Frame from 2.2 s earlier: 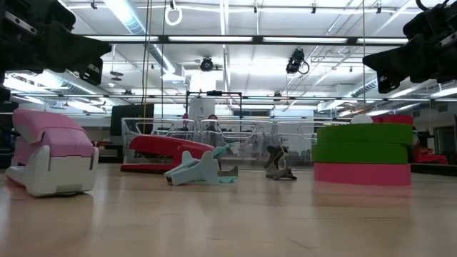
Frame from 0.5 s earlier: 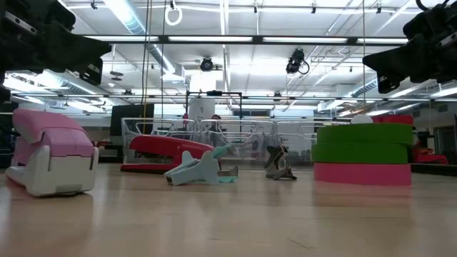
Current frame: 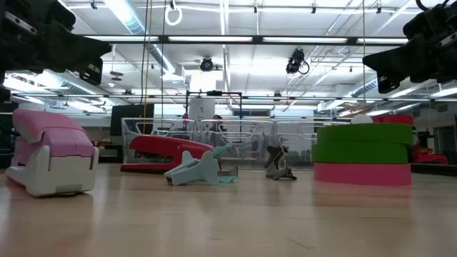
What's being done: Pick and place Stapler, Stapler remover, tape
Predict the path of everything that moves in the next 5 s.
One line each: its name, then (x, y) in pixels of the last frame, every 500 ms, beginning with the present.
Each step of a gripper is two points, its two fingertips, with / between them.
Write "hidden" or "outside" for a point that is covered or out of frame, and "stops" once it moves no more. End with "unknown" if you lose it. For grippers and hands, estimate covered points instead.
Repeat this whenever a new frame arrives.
robot's right gripper: (365, 61)/(364, 61) (365, 61)/(364, 61) (365, 49)/(365, 50) (363, 35)/(363, 35) (370, 1)/(370, 1) outside outside outside outside (334, 1)/(333, 2) (323, 29)/(322, 30)

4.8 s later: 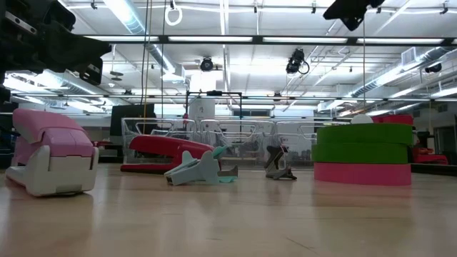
robot's right gripper: (326, 18)/(325, 19) (328, 51)/(327, 52) (340, 78)/(337, 80) (348, 89)/(334, 95) (349, 103)/(331, 109) (347, 127)/(328, 129) (343, 134)/(324, 134) (348, 138)/(327, 139) (345, 138)/(329, 139) (342, 139)/(331, 139) (341, 138)/(332, 138)

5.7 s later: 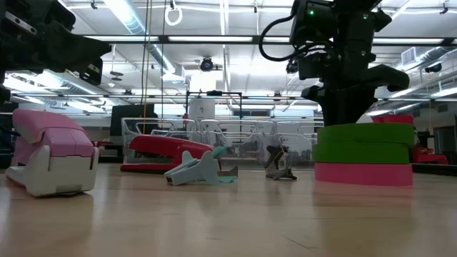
green tape roll: (366, 134) (335, 97) (308, 68) (302, 75) (303, 93) (304, 99) (301, 122) (301, 137) (301, 144) (302, 149) (304, 158)
robot's right gripper: (339, 138)/(331, 138) (321, 114)/(314, 115) (292, 73)/(287, 75) (291, 82)/(288, 84) (296, 96)/(295, 96) (300, 100)/(300, 100) (295, 122)/(296, 121) (295, 141)/(295, 140) stops

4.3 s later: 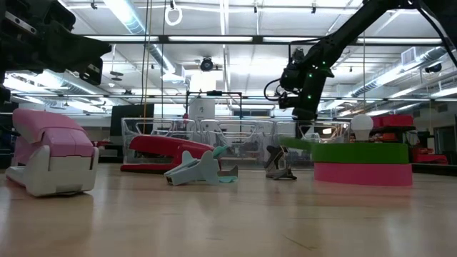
green tape roll: (301, 145) (303, 154) (304, 162) stops
robot's right gripper: (296, 142)/(296, 141) (296, 143)/(298, 142) (294, 128)/(296, 128) (294, 107)/(296, 107) (282, 97)/(281, 101) (275, 81)/(270, 89) (282, 59)/(274, 74) (330, 78)/(319, 89) (349, 88)/(338, 98) (361, 111)/(354, 120) (354, 137)/(350, 140)

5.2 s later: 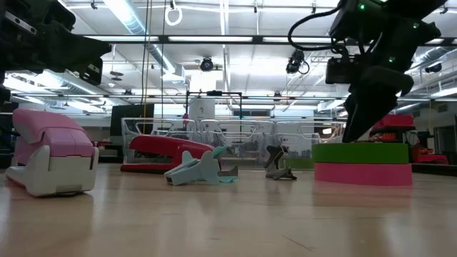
green tape roll: (360, 153) (360, 153) (360, 153) (360, 153) (357, 147) (351, 136) (336, 113) (300, 71) (296, 77) (303, 96) (306, 102)
robot's right gripper: (350, 140)/(346, 142) (356, 154)/(351, 155) (356, 154)/(351, 155) (353, 154)/(349, 154) (354, 154)/(351, 155) (352, 153)/(350, 154) (324, 121)/(323, 124) (291, 72)/(291, 76) (292, 85)/(293, 87) (304, 98)/(307, 99) (308, 104)/(311, 104)

